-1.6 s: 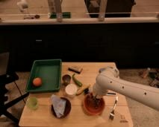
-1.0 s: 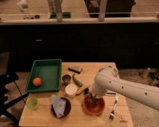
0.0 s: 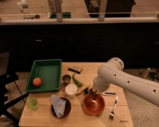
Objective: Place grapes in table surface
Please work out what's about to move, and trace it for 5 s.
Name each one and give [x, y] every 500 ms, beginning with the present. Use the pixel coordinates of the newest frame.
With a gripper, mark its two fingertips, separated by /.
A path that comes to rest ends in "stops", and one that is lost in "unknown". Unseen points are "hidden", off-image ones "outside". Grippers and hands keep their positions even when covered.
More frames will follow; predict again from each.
bunch of dark red grapes: [93, 93] [93, 91] [93, 89] [94, 87] [94, 85] [94, 83] [94, 81] [95, 79] stops
robot's right gripper: [96, 92]/[94, 91] [95, 90]/[94, 89] [96, 88]/[95, 87] [96, 84]/[95, 84] [95, 82]/[94, 81] [95, 80]/[94, 79] [95, 78]/[94, 77] [96, 77]/[95, 76] [97, 78]/[96, 77] stops

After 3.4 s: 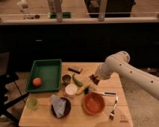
robot's right gripper: [96, 77]/[95, 76] [97, 78]/[96, 77] [97, 78]/[96, 77] [97, 78]/[97, 77] [97, 78]/[97, 77] [98, 78]/[97, 77] [98, 78]/[97, 77] [98, 79]/[98, 78] [98, 79]/[98, 78] [98, 80]/[97, 77] [99, 81]/[95, 76]

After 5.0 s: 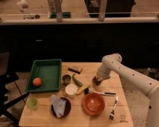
robot's right gripper: [99, 81]/[95, 76] [98, 81]/[95, 77] [98, 82]/[94, 77] [98, 82]/[94, 77] [97, 82]/[94, 77] [97, 82]/[93, 77] [97, 82]/[93, 77] [96, 82]/[93, 77] [96, 82]/[92, 77] [97, 84]/[90, 75] [98, 85]/[89, 73]

